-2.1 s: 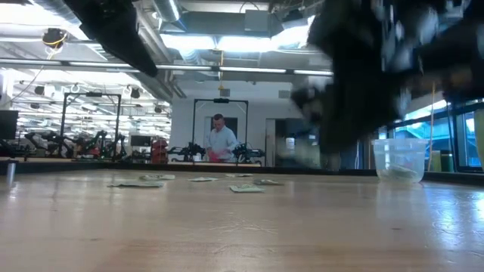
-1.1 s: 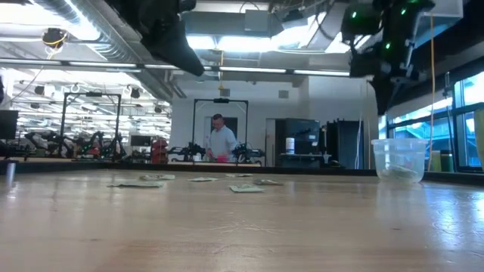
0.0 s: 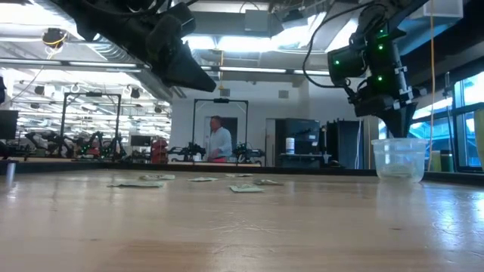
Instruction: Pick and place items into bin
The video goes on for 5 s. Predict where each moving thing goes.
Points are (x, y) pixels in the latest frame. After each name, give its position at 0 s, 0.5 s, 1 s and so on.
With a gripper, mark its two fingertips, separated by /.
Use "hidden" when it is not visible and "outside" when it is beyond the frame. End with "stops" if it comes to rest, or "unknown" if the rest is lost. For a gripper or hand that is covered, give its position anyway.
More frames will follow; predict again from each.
folded dollar bill: (268, 182) (268, 182) (268, 182) (268, 182) (268, 182) (268, 182) (268, 182) (268, 182) (268, 183) (266, 181) (263, 160)
robot's left gripper: (213, 89)/(214, 87) (213, 89)/(214, 88) (213, 89)/(214, 88) (207, 98)/(207, 96) stops
robot's right gripper: (400, 140)/(404, 138) (400, 124)/(406, 122) (321, 92)/(324, 97) (274, 136)/(275, 137) (267, 168)/(268, 169) (269, 170)/(270, 171) (268, 169)/(271, 171) (269, 170)/(271, 171) (264, 177)/(267, 178) (268, 184)/(270, 184) (269, 179)/(270, 179)

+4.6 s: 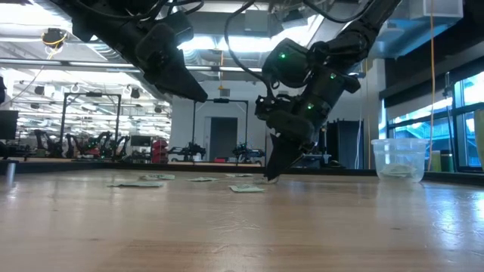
folded dollar bill: (265, 181) (263, 155) (255, 127) (253, 116) (255, 115) (251, 109) (227, 83) hidden hidden hidden hidden
robot's left gripper: (205, 100)/(205, 98) (205, 99)/(205, 98) (237, 93)/(234, 100) (250, 114)/(246, 123) (247, 117)/(246, 121) (246, 118)/(246, 119) (227, 114)/(227, 114) (140, 9)/(139, 8) outside outside outside
robot's right gripper: (269, 184)/(270, 184) (267, 167)/(267, 167) (249, 122)/(249, 122) (249, 120)/(249, 120) (249, 120)/(249, 120) (249, 118)/(249, 122) (263, 81)/(263, 91) (273, 85)/(271, 94) (271, 92)/(271, 97) stops

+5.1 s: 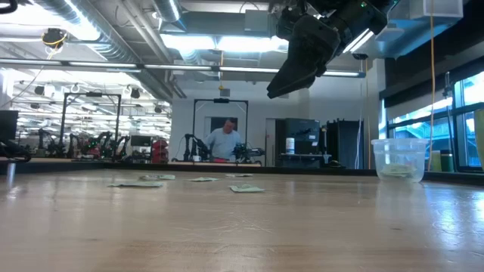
folded dollar bill: (247, 189) (247, 189) (247, 189) (247, 189) (247, 189) (246, 188) (245, 188) (245, 182) (244, 170) (239, 148) (217, 90)
robot's left gripper: outside outside outside (39, 42)/(34, 29) (116, 65)/(116, 62) (121, 75)/(121, 72) (121, 75)/(121, 72) (121, 75)/(121, 72) (121, 75)/(121, 72) (129, 71)/(127, 70) (203, 68)/(198, 75)
robot's right gripper: (269, 91)/(269, 96) (269, 91)/(269, 96) (269, 91)/(269, 97) (273, 85)/(267, 91) (254, 123)/(245, 124) (243, 171)/(237, 169) (238, 183)/(235, 179) (244, 192)/(242, 189) (243, 190)/(242, 189) (240, 150)/(240, 150) (217, 96)/(217, 96)

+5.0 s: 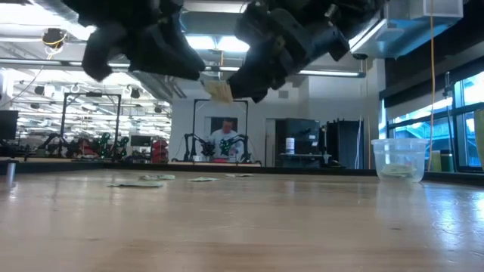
folded dollar bill: (217, 90) (217, 88) (217, 87) (216, 87) (217, 94) (225, 95) (233, 96) (274, 94) (329, 97) (382, 117) (394, 147)
robot's left gripper: (203, 68)/(198, 75) (208, 82)/(202, 92) (214, 75)/(212, 79) (213, 76)/(213, 77) (219, 87)/(219, 87) (225, 83)/(226, 83) (227, 81)/(227, 81) (217, 71)/(217, 72) (196, 77)/(197, 77) stops
robot's right gripper: (217, 96)/(217, 96) (213, 86)/(213, 86) (212, 86)/(212, 86) (216, 86)/(215, 87) (235, 75)/(229, 79) (234, 80)/(231, 81) (233, 81)/(232, 81) (244, 89)/(244, 89) (344, 83)/(344, 83) (386, 111)/(386, 111) (395, 139)/(396, 139)

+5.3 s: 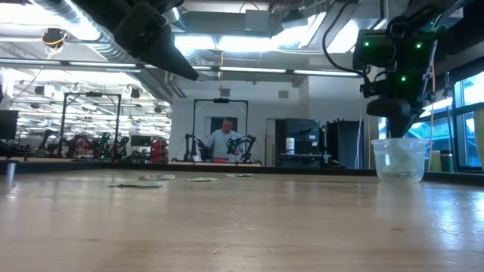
folded dollar bill: (157, 178) (157, 178) (157, 178) (160, 176) (166, 177) (165, 173) (179, 154) (202, 125) (226, 96) (237, 86) (240, 87)
robot's left gripper: (196, 78)/(196, 78) (170, 107)/(169, 109) (151, 144)/(149, 148) (143, 170)/(140, 174) (145, 182)/(144, 183) (146, 180)/(146, 180) (155, 155)/(155, 155) (201, 108)/(201, 108) (217, 86)/(217, 86) (218, 80)/(218, 80) (220, 75)/(218, 71)
robot's right gripper: (394, 141)/(396, 140) (370, 123)/(376, 121) (334, 103)/(339, 104) (334, 103)/(339, 104) (335, 104)/(340, 104) (334, 103)/(339, 104) (327, 96)/(330, 97) (293, 80)/(287, 77) (255, 80)/(251, 75) (238, 80)/(235, 76) (239, 85)/(239, 84)

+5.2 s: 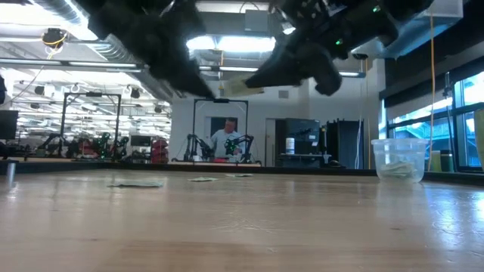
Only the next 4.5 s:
folded dollar bill: (241, 88) (319, 106) (384, 126) (398, 148) (399, 161) stops
folded dollar bill: (136, 184) (136, 184) (136, 184) (136, 184) (136, 184) (136, 184) (136, 184) (136, 184) (134, 184) (170, 144)
robot's left gripper: (214, 95)/(211, 92) (201, 114)/(200, 115) (202, 114)/(201, 114) (202, 114)/(200, 114) (202, 114)/(200, 115) (192, 112)/(187, 110) (140, 137)/(133, 134) (120, 180)/(112, 181) (111, 192)/(110, 192) (136, 160)/(136, 160)
robot's right gripper: (245, 85)/(245, 84) (341, 102)/(341, 102) (387, 121)/(388, 120) (397, 139)/(398, 138) (398, 145)/(400, 142) (381, 127)/(387, 123) (345, 116)/(350, 115) (338, 112)/(343, 112) (328, 108)/(333, 108) (302, 71)/(297, 71)

